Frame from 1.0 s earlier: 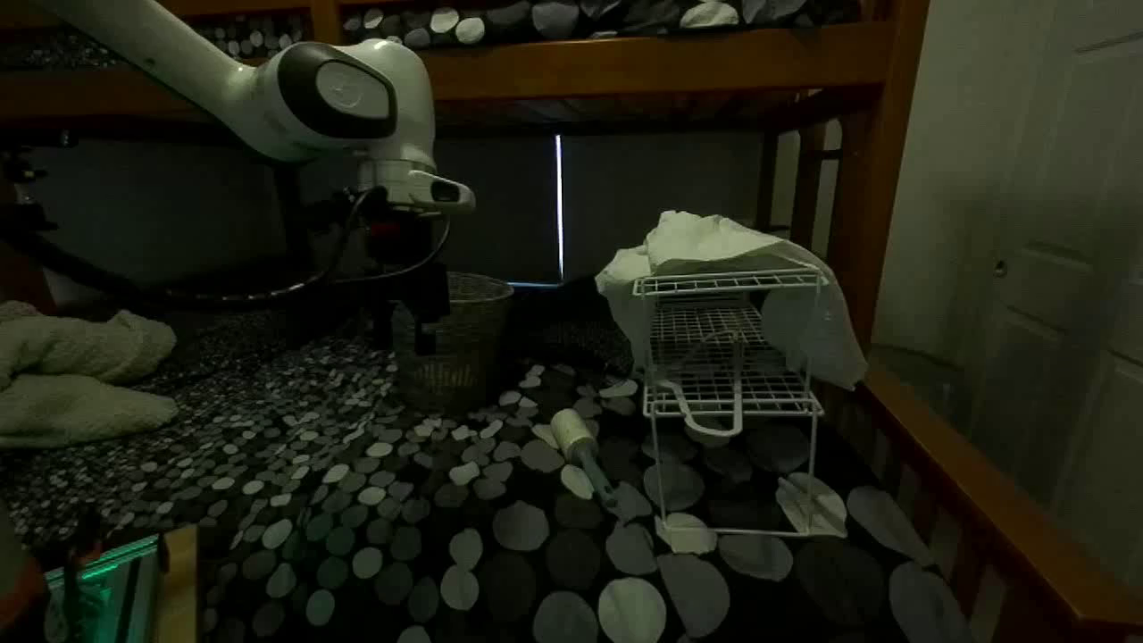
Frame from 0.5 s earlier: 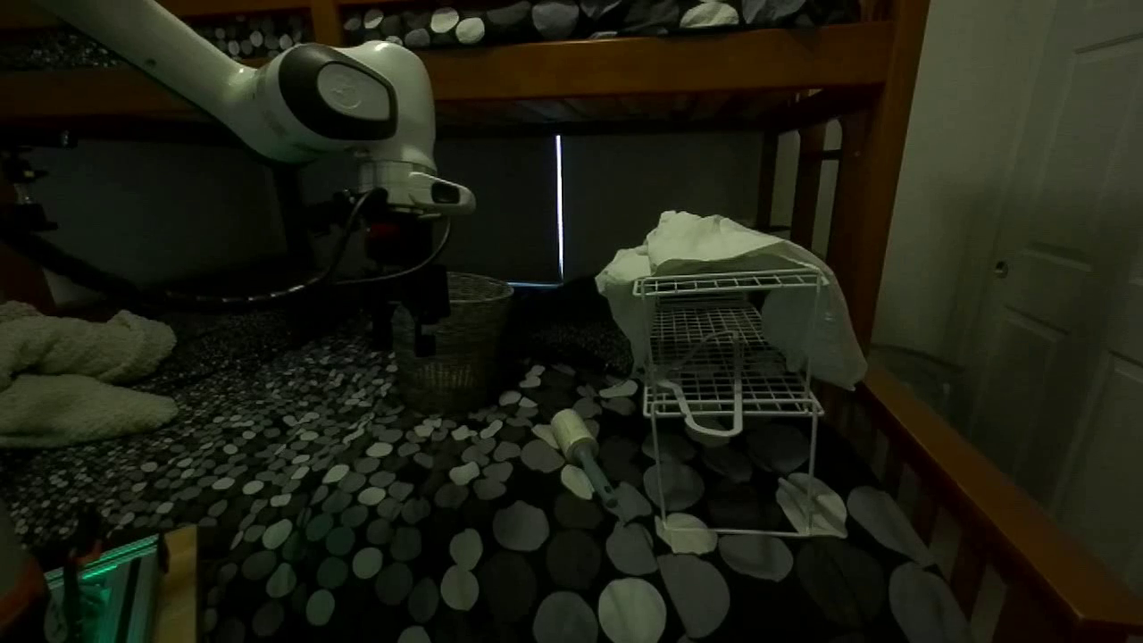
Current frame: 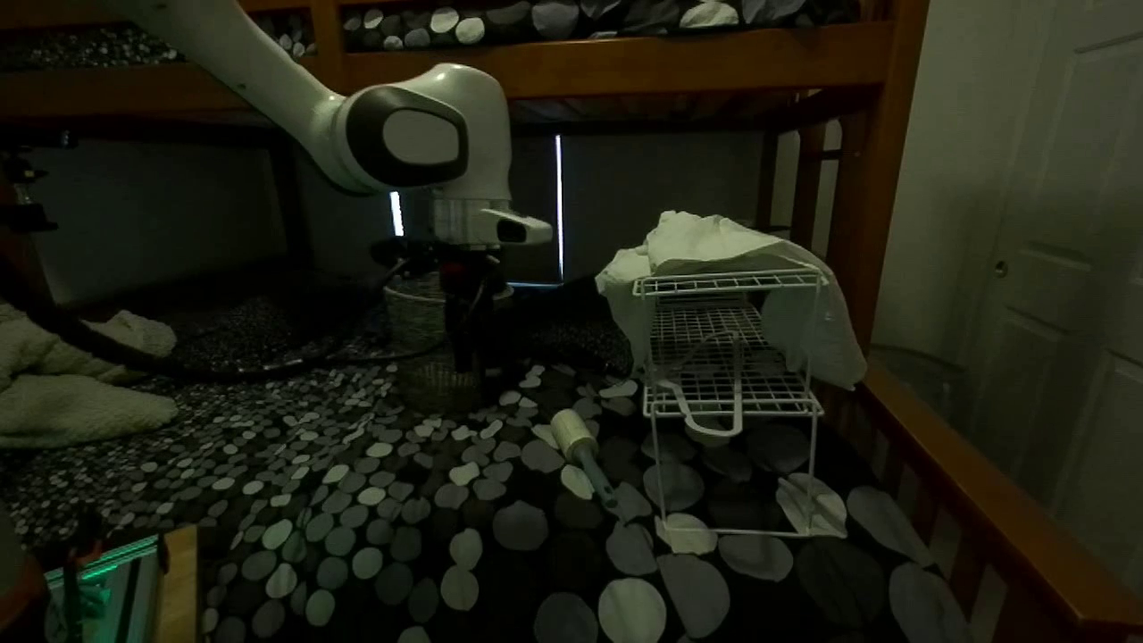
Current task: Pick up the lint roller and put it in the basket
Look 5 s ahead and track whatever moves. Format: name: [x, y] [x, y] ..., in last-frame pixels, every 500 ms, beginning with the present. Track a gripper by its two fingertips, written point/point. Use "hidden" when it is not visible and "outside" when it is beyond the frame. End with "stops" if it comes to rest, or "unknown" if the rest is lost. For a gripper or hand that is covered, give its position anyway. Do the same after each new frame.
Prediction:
lint roller with teal handle: [582, 455] [582, 455] [582, 455] [582, 455] [582, 455] [582, 455] [582, 455] [580, 457] [575, 460] [544, 408] [508, 337]
gripper: [491, 393]/[466, 372] [550, 405]/[542, 372] [558, 411]/[566, 373] [560, 404]/[570, 366] [555, 416]/[581, 379] [564, 454]/[601, 421] [584, 455]/[618, 430] [572, 469]/[600, 453] [589, 482]/[597, 478] [576, 412]/[576, 412] [532, 338]/[532, 338]

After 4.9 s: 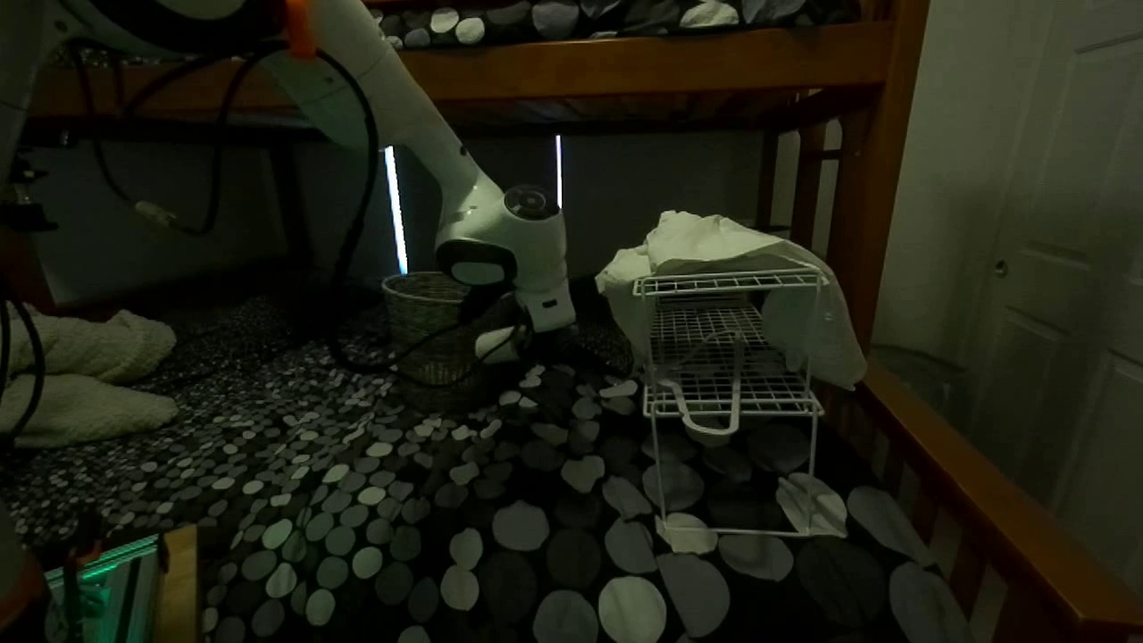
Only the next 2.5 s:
lint roller with teal handle: [514, 347] [491, 311] [486, 272] [474, 255] hidden hidden
gripper: [544, 351]/[544, 351] [525, 318]/[525, 318] [535, 254]/[535, 254] [504, 247]/[504, 247] [500, 288]/[500, 270] [527, 321]/[529, 283]

